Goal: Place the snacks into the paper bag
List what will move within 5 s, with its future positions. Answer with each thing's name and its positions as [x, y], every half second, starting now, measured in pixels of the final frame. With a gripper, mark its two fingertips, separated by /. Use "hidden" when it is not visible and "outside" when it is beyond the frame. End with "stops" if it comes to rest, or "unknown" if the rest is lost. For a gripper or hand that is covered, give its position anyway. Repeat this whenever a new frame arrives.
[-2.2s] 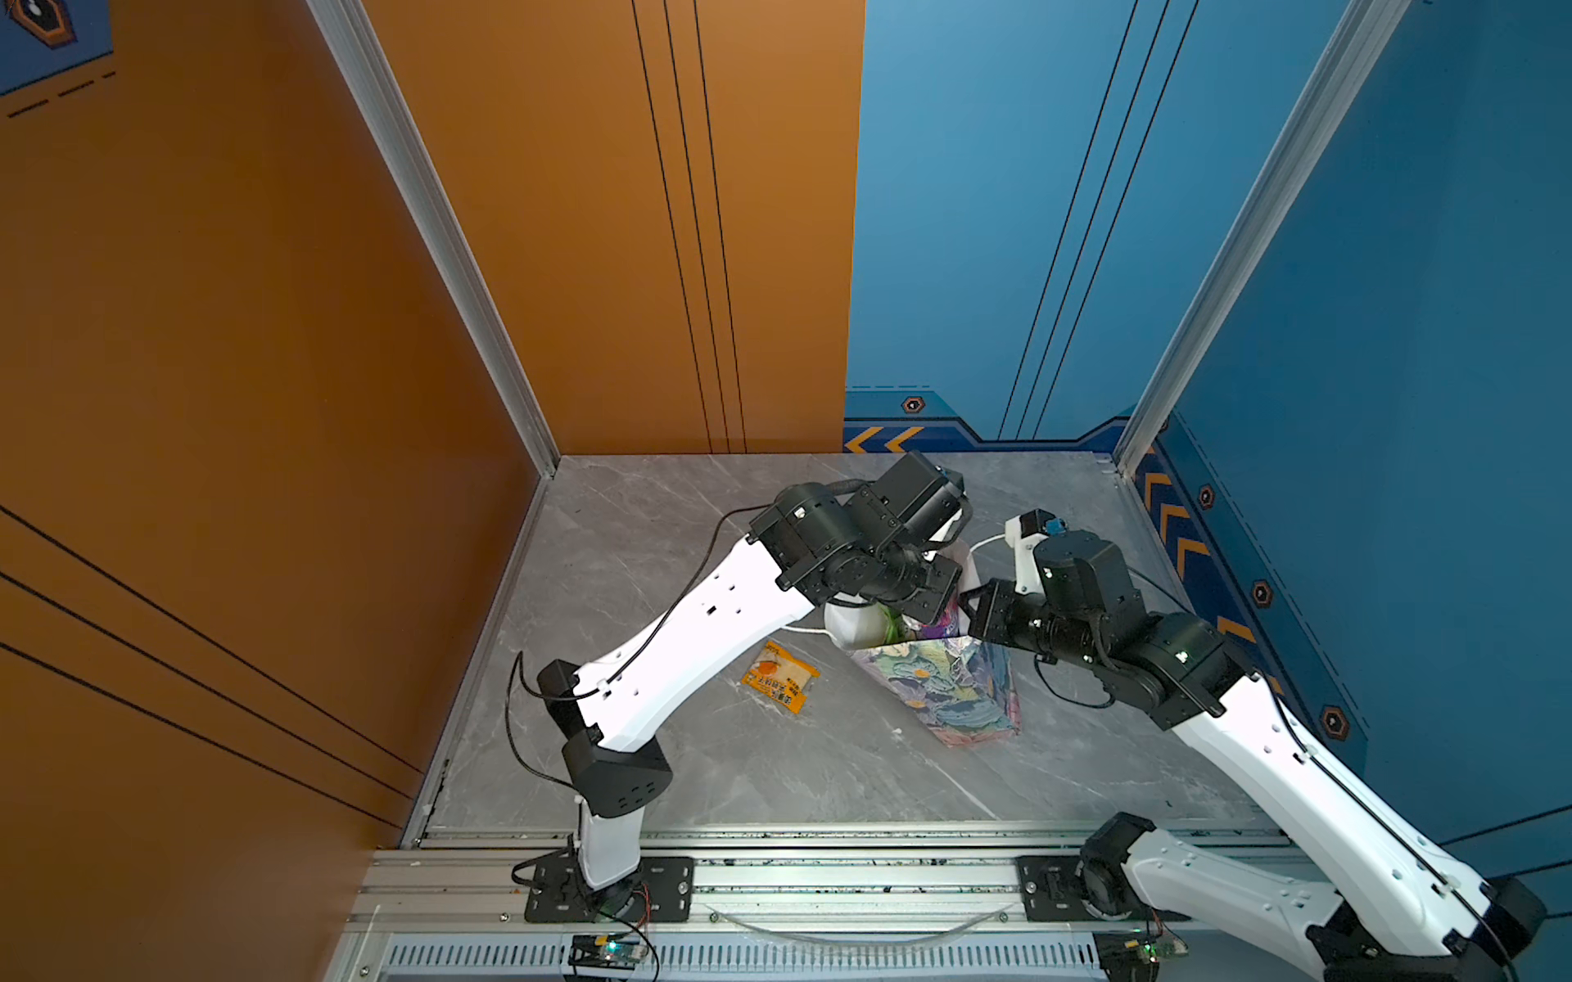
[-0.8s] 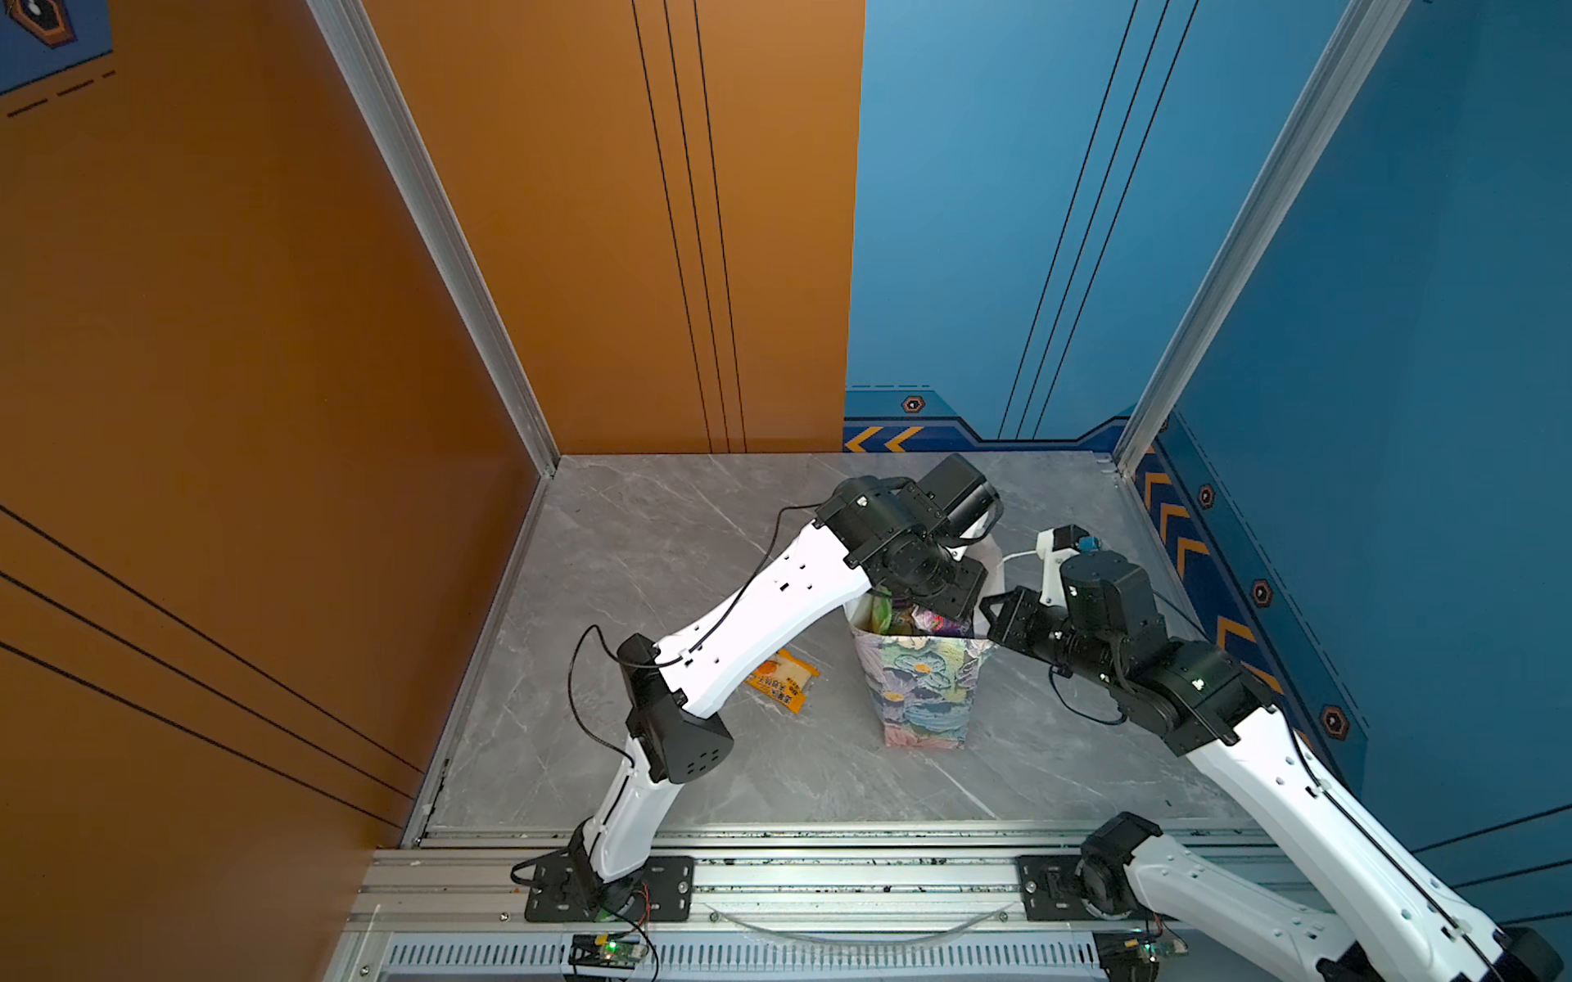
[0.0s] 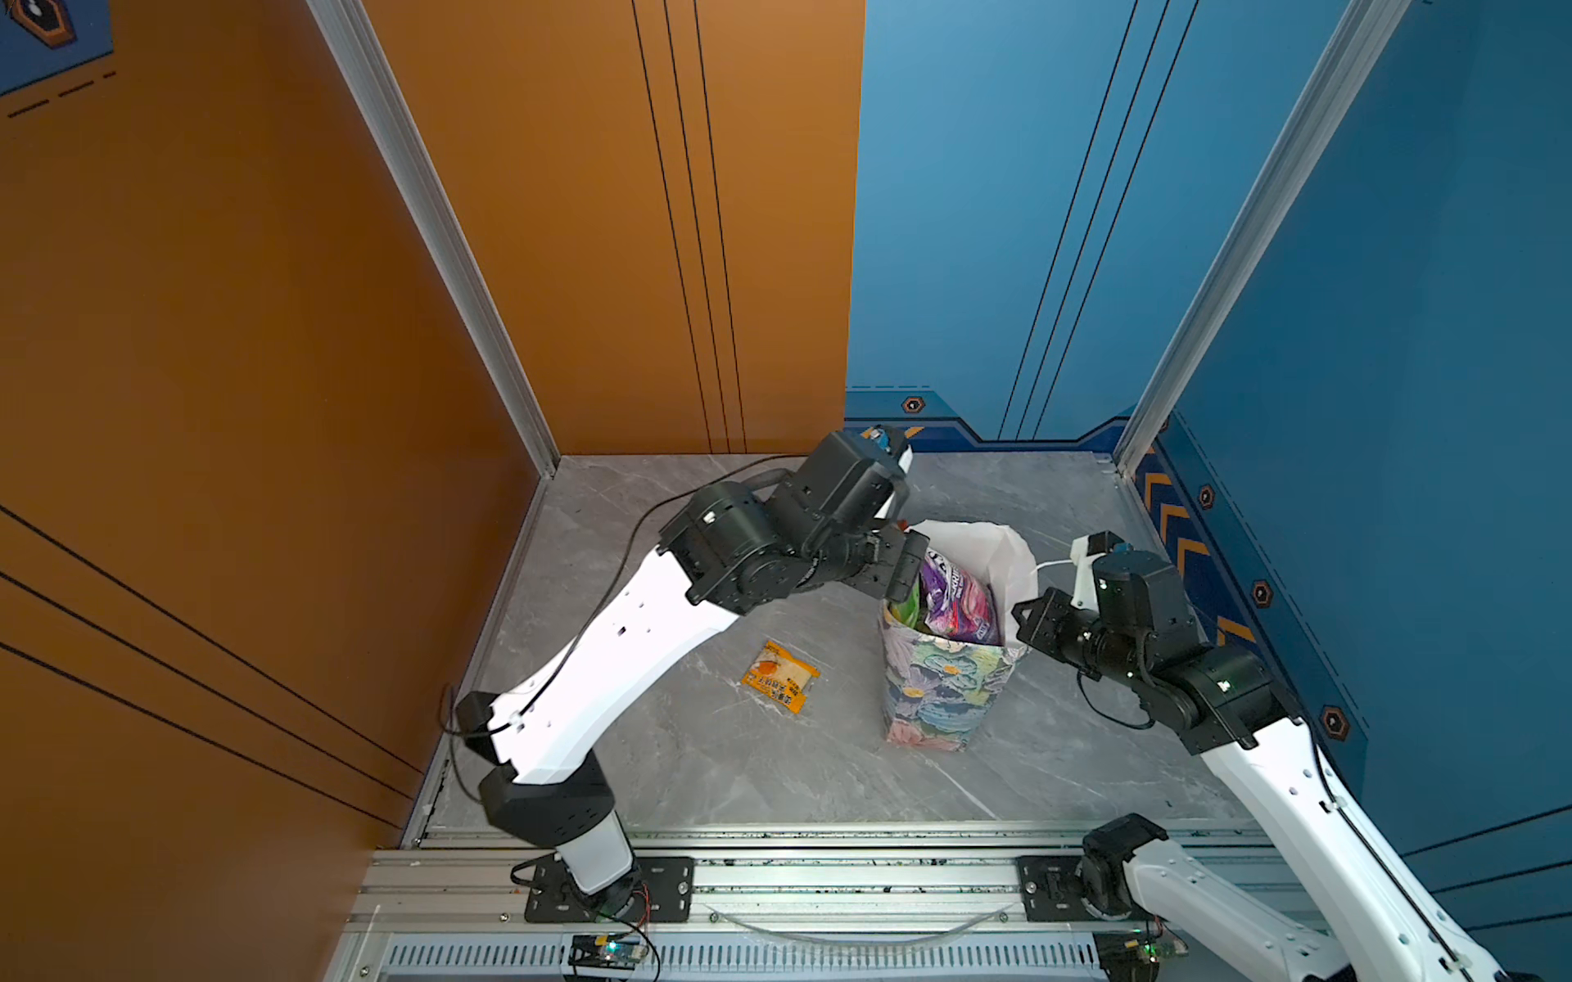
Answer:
colorful patterned paper bag: [955, 633] [992, 631] stops
small orange snack packet: hidden [872, 557] [872, 557] [872, 557] [872, 558] [872, 559] [872, 560] [864, 582] [850, 594] [825, 587] [790, 589]
purple snack bag: [955, 599] [995, 597] stops
robot's left gripper: [855, 529]/[918, 556] [749, 507]/[812, 500] [776, 529]/[832, 519] [822, 543]/[873, 538] [846, 543]/[891, 548] [849, 556]/[883, 563] [862, 560]/[870, 562] [851, 584]/[859, 586] [840, 591]/[850, 592] [816, 587]/[826, 587] [776, 590]/[786, 591]
robot's right gripper: [1016, 609]/[1017, 610] [1057, 614]/[1059, 615] stops

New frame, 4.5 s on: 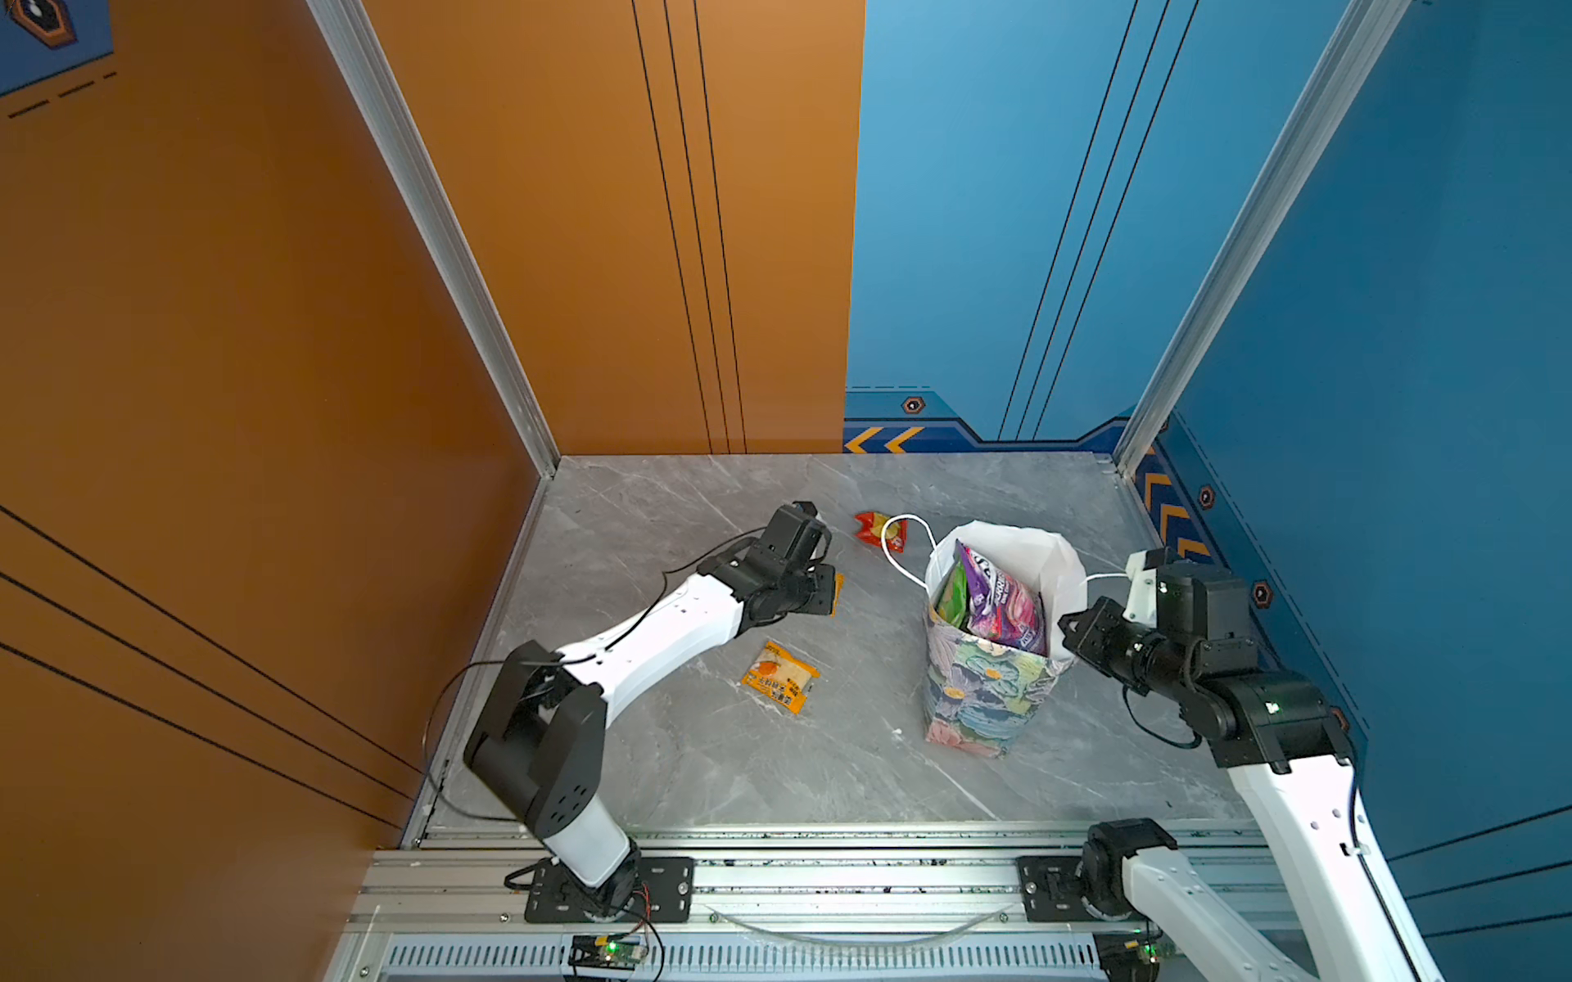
small orange snack packet: [825, 587] [790, 589] [847, 579] [924, 568] [973, 560] hidden hidden hidden hidden [936, 636] [936, 636]
robot's left gripper: [816, 587]/[826, 587] [776, 590]/[786, 591] [800, 579]/[811, 584] [920, 567]/[932, 575] [968, 550]/[981, 558] [985, 569]/[996, 576] [963, 570]/[973, 576] [950, 576]/[976, 591] [928, 557]/[981, 587] [899, 544]/[964, 580] [811, 515]/[883, 540]

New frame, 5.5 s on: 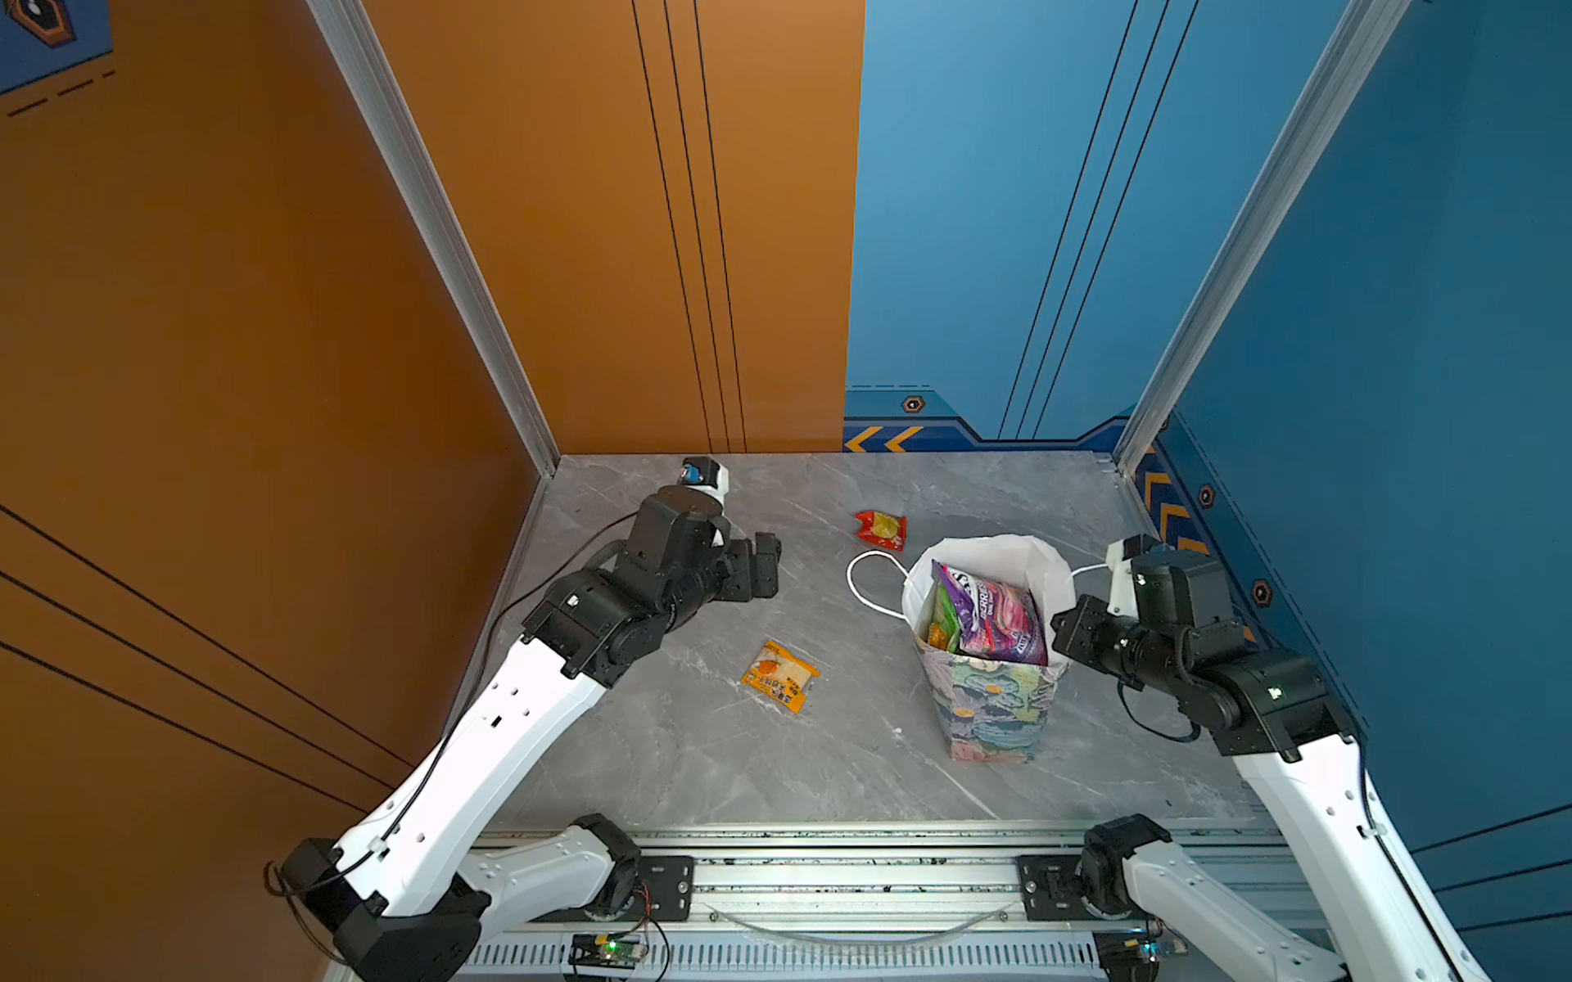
orange snack pouch with clear edges: [779, 678] [779, 678] [779, 678] [780, 677] [786, 673] [780, 676] [766, 682] [752, 672] [765, 649] [823, 614] [881, 578]
robot's left gripper: [710, 546]/[778, 547] [695, 636]/[758, 634] [723, 686]/[770, 672] [740, 694]/[778, 673] [764, 666]/[773, 661] [763, 666]/[765, 665] [753, 659]/[755, 658] [745, 649]/[747, 648] [724, 618]/[726, 618] [744, 585]/[746, 585] [814, 551]/[816, 552]

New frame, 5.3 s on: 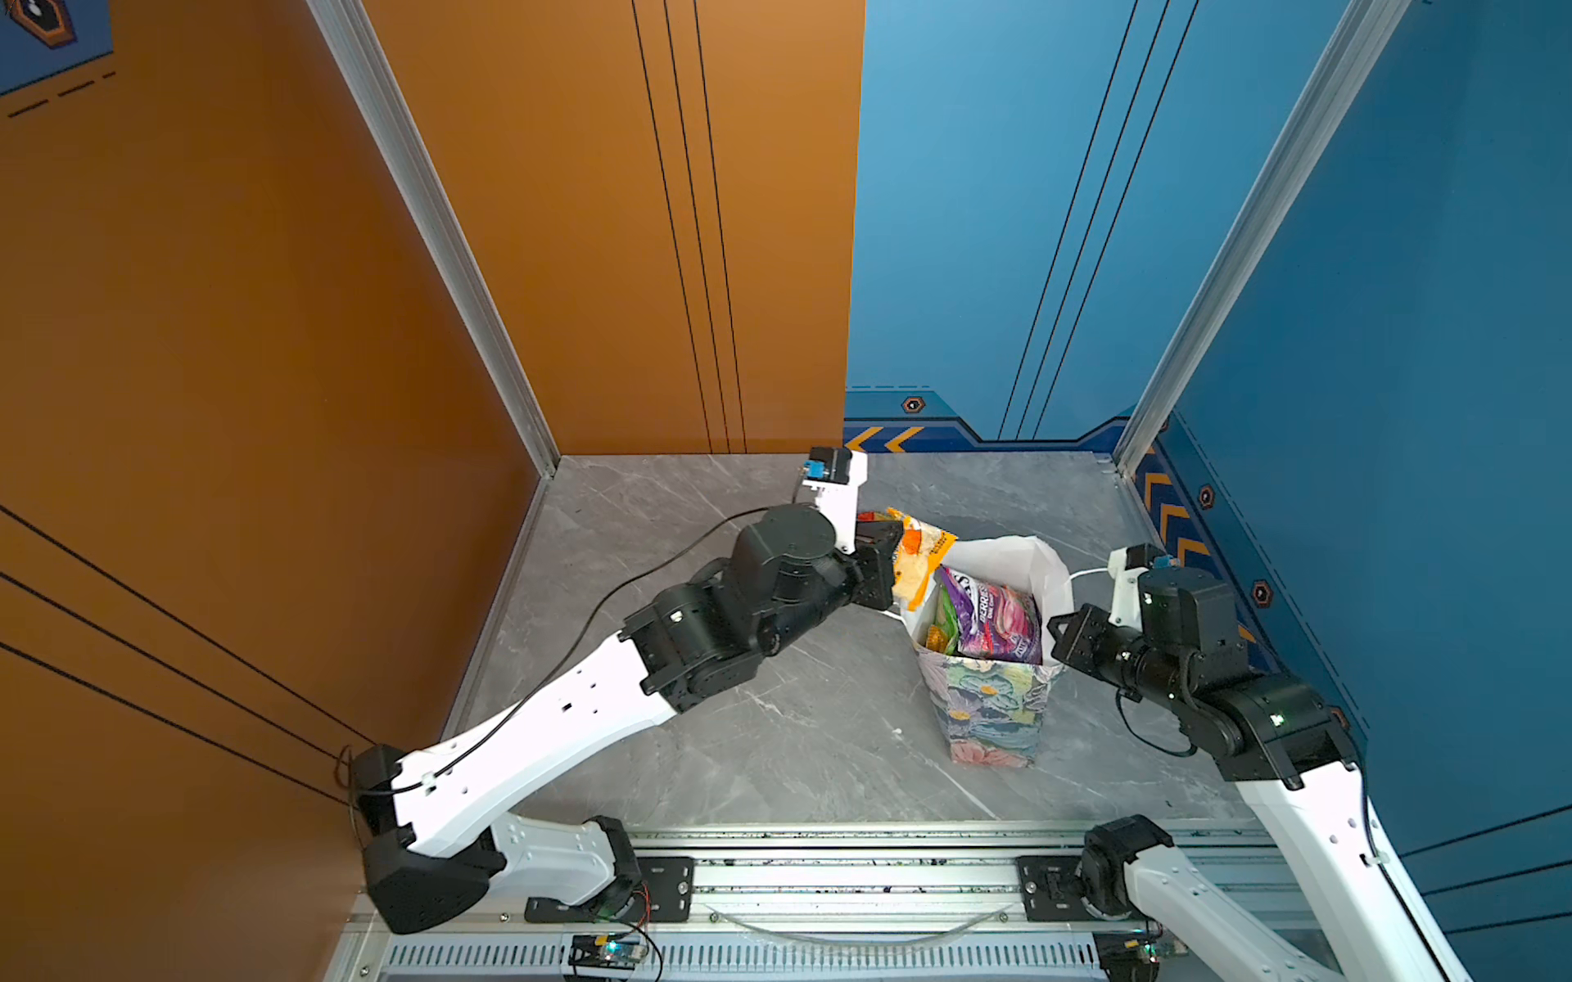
orange snack pouch with clear edges: [916, 557] [966, 580] [1000, 604] [993, 618] [1010, 643] hidden hidden hidden hidden hidden hidden
robot's left gripper: [900, 529]/[902, 529] [981, 543]/[984, 544] [994, 565]/[996, 566] [991, 575]/[994, 576] [979, 574]/[1007, 583] [965, 556]/[1009, 572] [895, 499]/[946, 508] [823, 493]/[875, 486] [830, 508]/[881, 499] [846, 526]/[890, 517] [872, 537]/[885, 533]

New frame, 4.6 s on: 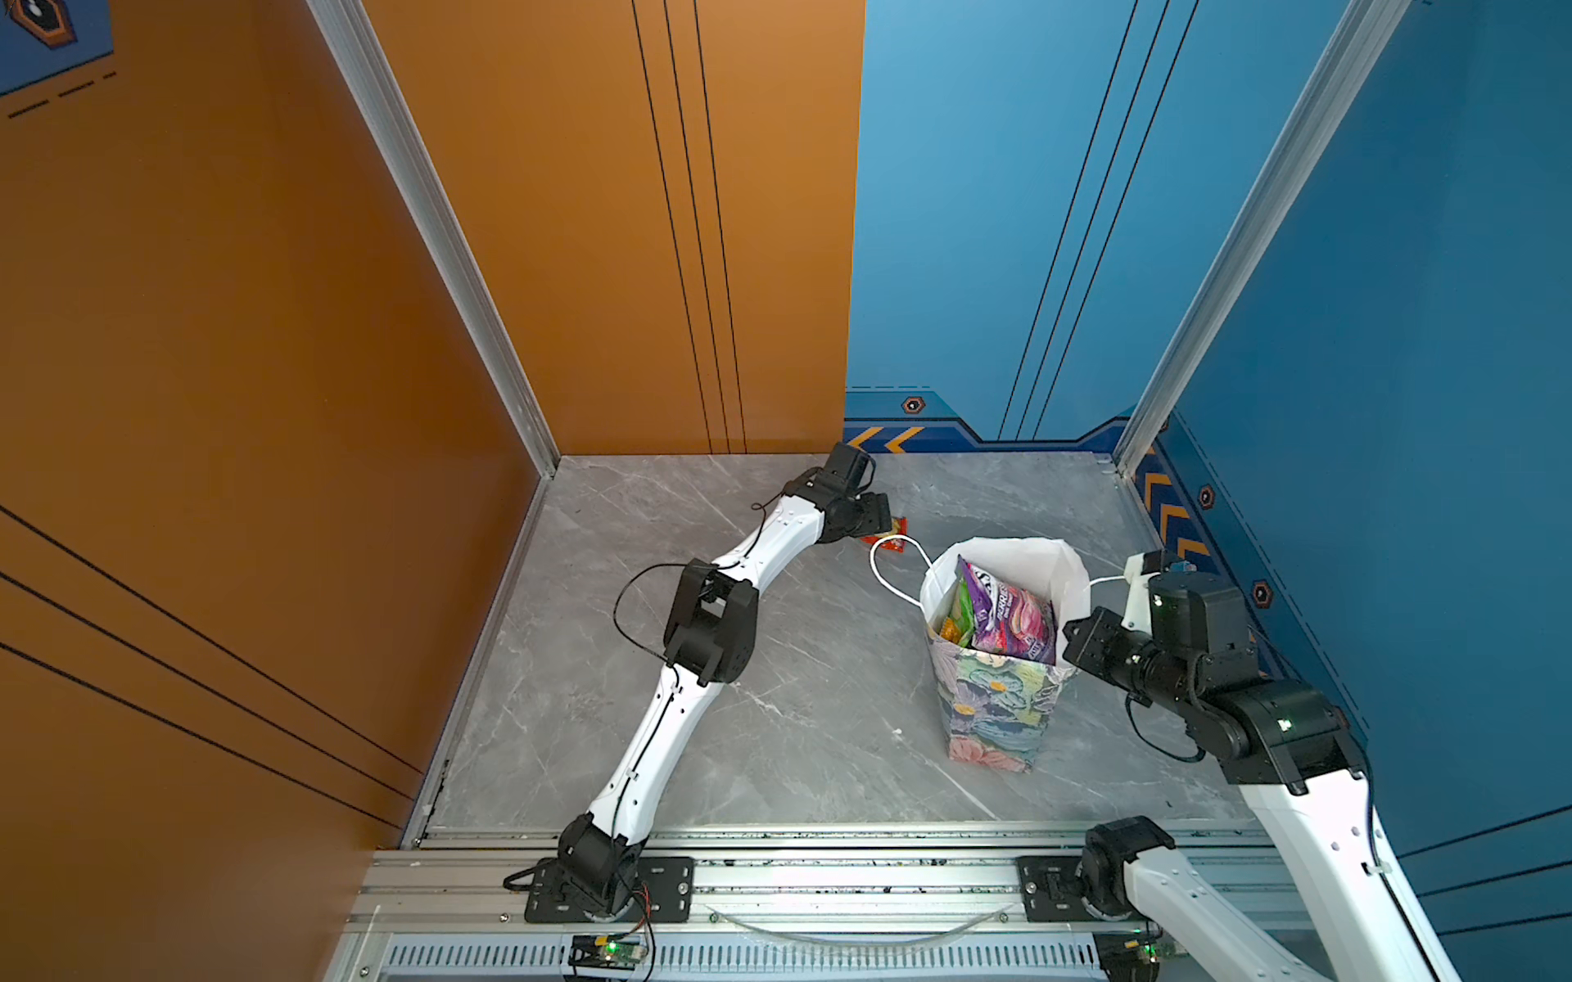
red and yellow snack packet: [879, 530] [883, 532] [873, 546] [836, 565] [820, 543] [848, 523] [951, 545] [1007, 577] hidden hidden hidden
robot's left gripper: [850, 528]/[891, 520] [874, 536]/[884, 533] [863, 543]/[866, 542] [825, 574]/[827, 573] [807, 547]/[810, 546] [832, 528]/[835, 528] [931, 545]/[934, 546] [991, 576]/[994, 578] [990, 588]/[1003, 595] [977, 586]/[1005, 602] [908, 544]/[959, 566]

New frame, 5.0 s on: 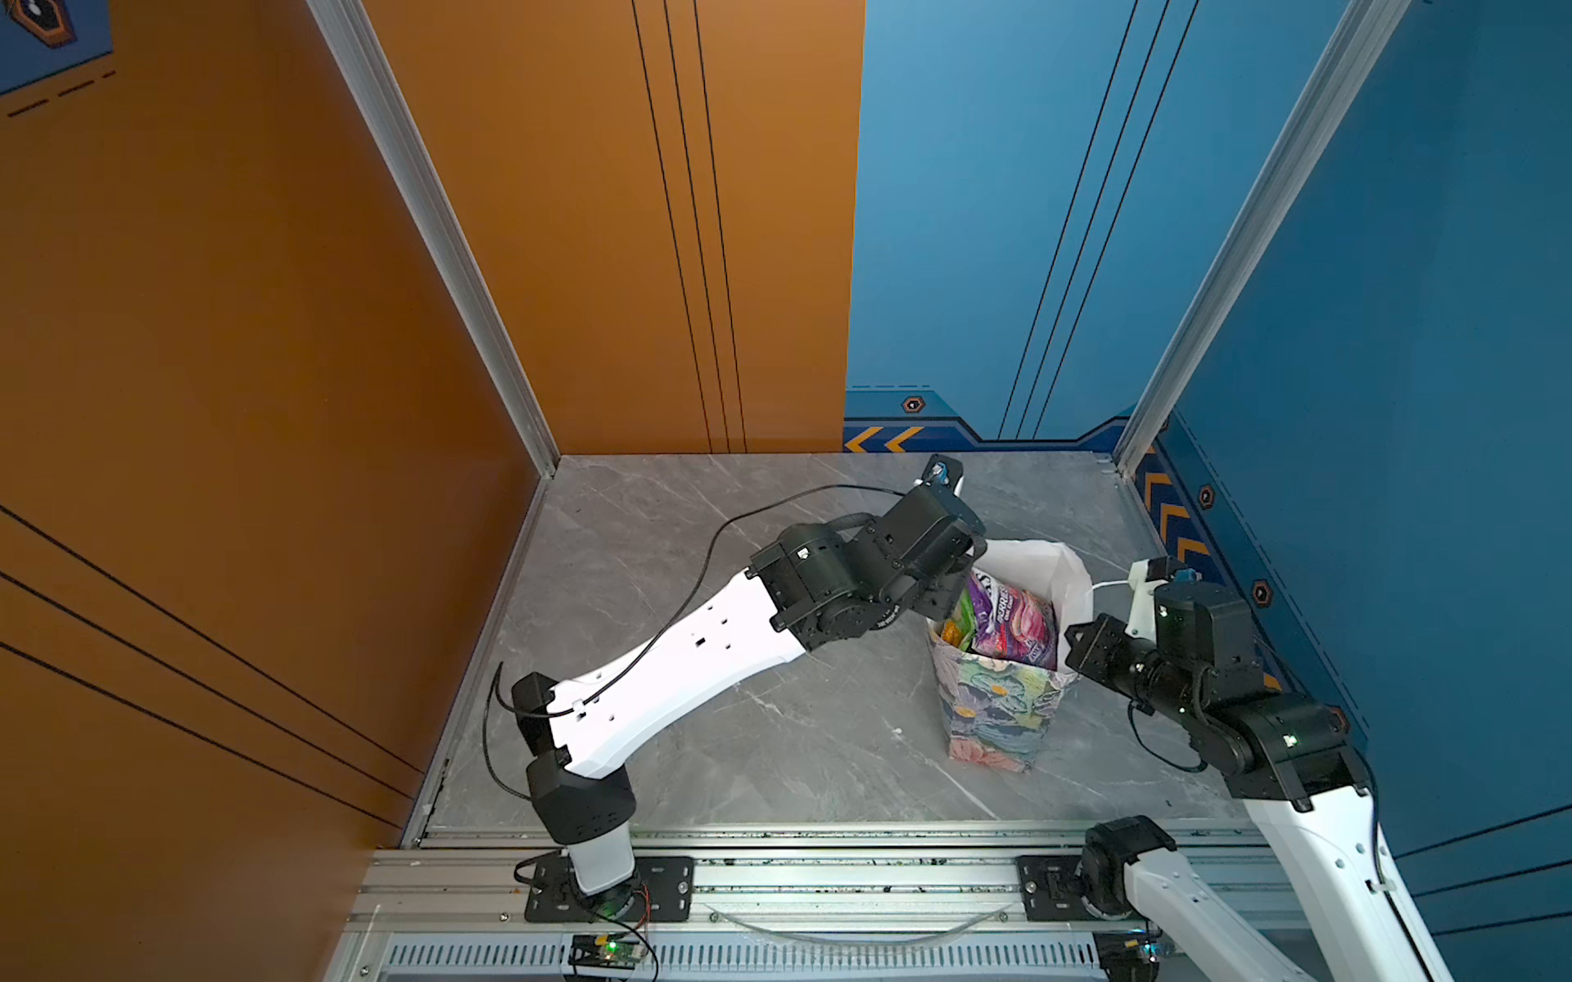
colorful patterned paper bag: [1002, 651] [993, 646] [984, 642] [946, 616] [906, 599] [865, 583] stops
small orange snack packet: [951, 631] [941, 630] [930, 629] [893, 605] [855, 592] [816, 579] stops
purple snack bag: [1010, 621] [999, 617] [989, 612] [950, 588] [908, 574] [866, 560] [852, 555] stops
robot's left gripper: [903, 543]/[954, 565] [902, 576]/[942, 591] [918, 590]/[918, 590] [837, 519]/[838, 519] [787, 547]/[788, 547] [772, 533]/[821, 525] [746, 509]/[811, 498] [620, 536]/[695, 519] [581, 609]/[649, 591] [604, 619]/[664, 613] [601, 595]/[659, 587]
robot's right gripper: [1068, 632]/[1070, 633] [1063, 631]/[1065, 632] [1044, 618]/[1045, 619] [978, 547]/[980, 547] [903, 546]/[905, 547] [892, 518]/[938, 526] [920, 498]/[988, 512] [1025, 512]/[1097, 528] [1057, 606]/[1130, 623] [1036, 604]/[1101, 613] [1025, 590]/[1087, 599]

